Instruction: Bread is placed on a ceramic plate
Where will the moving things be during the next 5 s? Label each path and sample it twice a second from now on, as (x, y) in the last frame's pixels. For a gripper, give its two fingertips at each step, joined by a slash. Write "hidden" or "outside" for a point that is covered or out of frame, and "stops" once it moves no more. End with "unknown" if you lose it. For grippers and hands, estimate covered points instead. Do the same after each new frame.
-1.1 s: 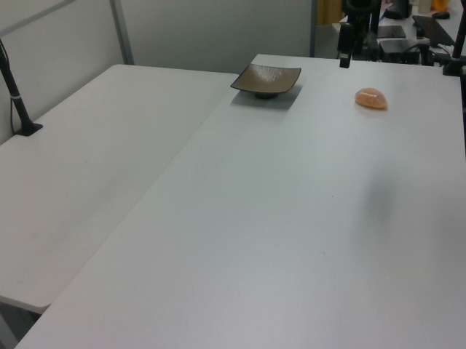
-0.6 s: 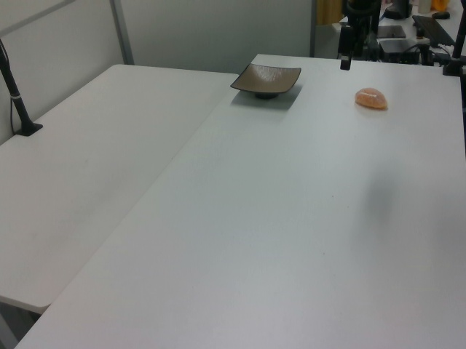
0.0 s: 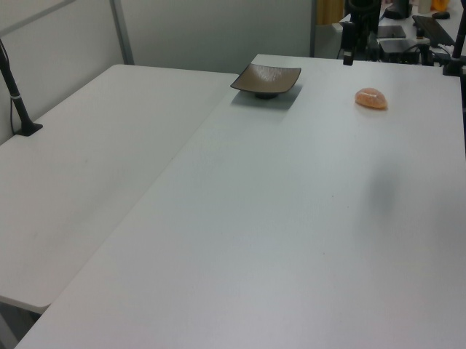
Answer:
bread roll: (371, 99) (371, 99) (371, 99) (371, 99) (371, 99) (372, 97) (365, 92) (335, 71) (311, 58) (292, 63) (285, 77)
gripper: (360, 52)/(348, 65) (374, 40)/(364, 53) (377, 49)/(368, 63) (376, 70)/(367, 84) (378, 86)/(369, 101) (377, 94)/(372, 102) (372, 92)/(369, 96) (342, 69)/(339, 72) (316, 58)/(311, 61) (294, 65)/(289, 67) (295, 64)/(281, 67)

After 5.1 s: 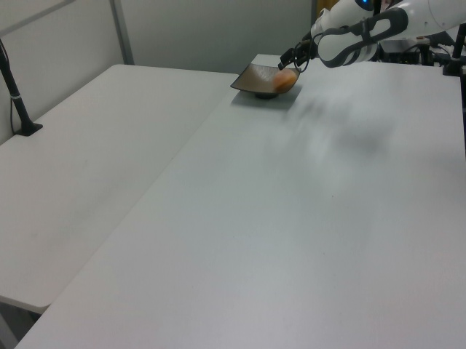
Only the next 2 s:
bread roll: (284, 80) (259, 81) (263, 78) stops
gripper: (297, 65)/(281, 68) (297, 65)/(281, 68) (299, 64)/(281, 68) (323, 55)/(307, 62) (349, 47)/(334, 56)

